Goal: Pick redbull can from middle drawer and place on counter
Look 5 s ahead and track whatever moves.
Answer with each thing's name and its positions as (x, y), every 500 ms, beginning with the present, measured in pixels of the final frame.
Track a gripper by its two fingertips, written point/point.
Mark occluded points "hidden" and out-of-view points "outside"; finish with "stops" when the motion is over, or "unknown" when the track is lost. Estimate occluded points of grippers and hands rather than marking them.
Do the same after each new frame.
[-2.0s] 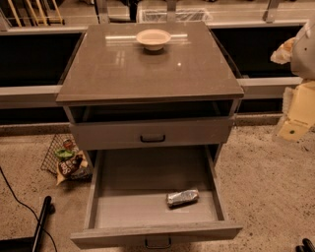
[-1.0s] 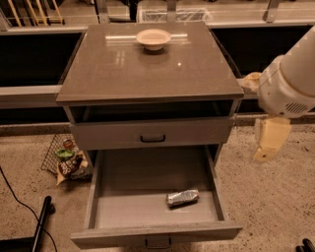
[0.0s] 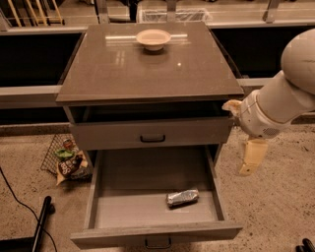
robot gripper with tan fingers: (222, 107)/(241, 174) (214, 123)/(236, 183) (208, 132)/(231, 188) (204, 138)/(227, 191) (200, 145)/(222, 197) (195, 154)/(217, 202) (188, 160)/(211, 204) (184, 164)/(204, 208) (180, 170)/(197, 213) (177, 175)/(193, 215) (175, 181)/(188, 214)

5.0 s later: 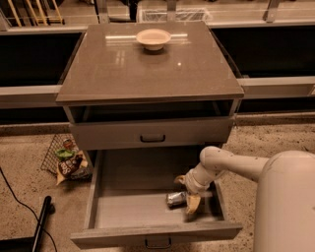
silver Red Bull can: (183, 198) (183, 198) (185, 198) (189, 193) (193, 188) (196, 182) (199, 176) (199, 173) (199, 164) (201, 150) (201, 143)
robot gripper with tan fingers: (175, 181)/(188, 214) (176, 189)/(183, 208) (178, 190)/(183, 206) (183, 186)/(188, 202) (187, 181)/(193, 198) (190, 175)/(197, 192) (193, 167)/(200, 186) (193, 165)/(201, 183) (193, 156)/(201, 174) (193, 142)/(203, 160) (194, 134)/(205, 153)

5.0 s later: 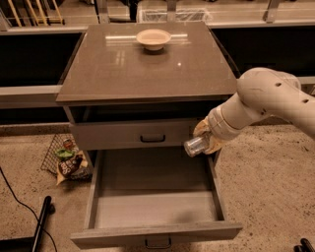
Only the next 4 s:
silver Red Bull can: (201, 143) (201, 127) (200, 111) (199, 97) (197, 85) (192, 78) (189, 72) (188, 69) (186, 66)
robot gripper with tan fingers: (194, 134)/(205, 153) (193, 118)/(205, 137) (192, 101)/(204, 121) (192, 86)/(204, 106) (190, 74)/(202, 94) (186, 68)/(197, 88) (183, 63)/(193, 82) (182, 60)/(190, 79) (180, 57)/(188, 76)

